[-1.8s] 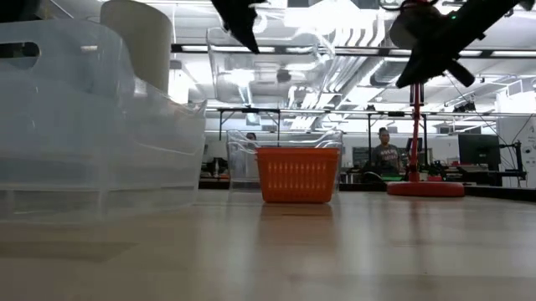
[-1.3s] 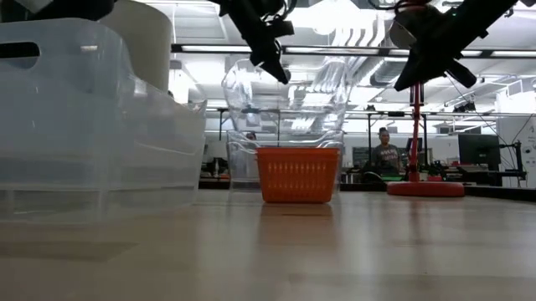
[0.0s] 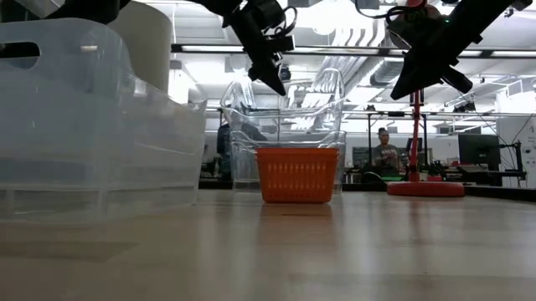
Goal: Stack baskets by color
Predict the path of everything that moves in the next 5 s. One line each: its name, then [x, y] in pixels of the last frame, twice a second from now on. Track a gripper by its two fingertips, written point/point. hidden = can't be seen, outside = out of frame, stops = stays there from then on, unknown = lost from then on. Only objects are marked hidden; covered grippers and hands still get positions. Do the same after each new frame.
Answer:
clear plastic basket: [283, 115] [288, 115] [290, 139] [290, 139] [290, 139] [290, 139] [289, 139] [288, 139] stops
robot's left gripper: [286, 85]/[286, 85] [289, 87]/[289, 87] [289, 84]/[290, 86] [285, 31]/[289, 32] outside outside outside outside stops
robot's right gripper: [392, 99]/[392, 99] [392, 99]/[392, 99] [392, 99]/[392, 99] [378, 85]/[378, 85] [340, 36]/[340, 37] [299, 33]/[304, 44] [290, 121]/[294, 121] [283, 130]/[288, 129] [282, 127]/[285, 126] [289, 140]/[293, 140] [283, 140]/[284, 140]

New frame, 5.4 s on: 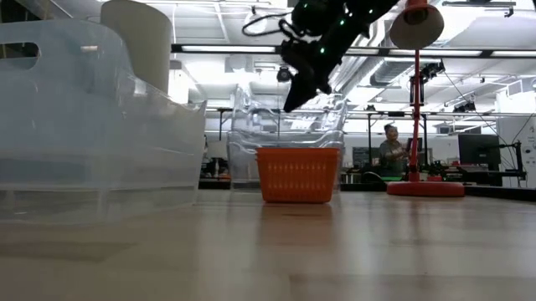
clear plastic basket: [288, 130] [296, 133] [306, 133] [305, 143] [304, 151] stops
clear plastic basket: [286, 161] [295, 161] [302, 162] stops
robot's left gripper: outside outside outside outside outside outside outside outside outside [132, 1]/[132, 1] [134, 46]/[134, 46]
robot's right gripper: [286, 112]/[286, 112] [295, 116]/[295, 116] [307, 113]/[307, 113] [307, 130]/[307, 130] [308, 114]/[313, 117] [354, 54]/[360, 69] outside/[361, 3] outside/[359, 6] outside/[360, 9] outside/[360, 10] outside/[362, 18]

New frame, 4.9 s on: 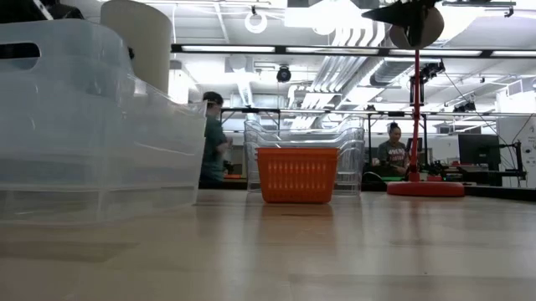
robot's right gripper: outside/[360, 13] [409, 8]/[407, 15] [430, 25]/[430, 26] [429, 63]/[429, 63] stops

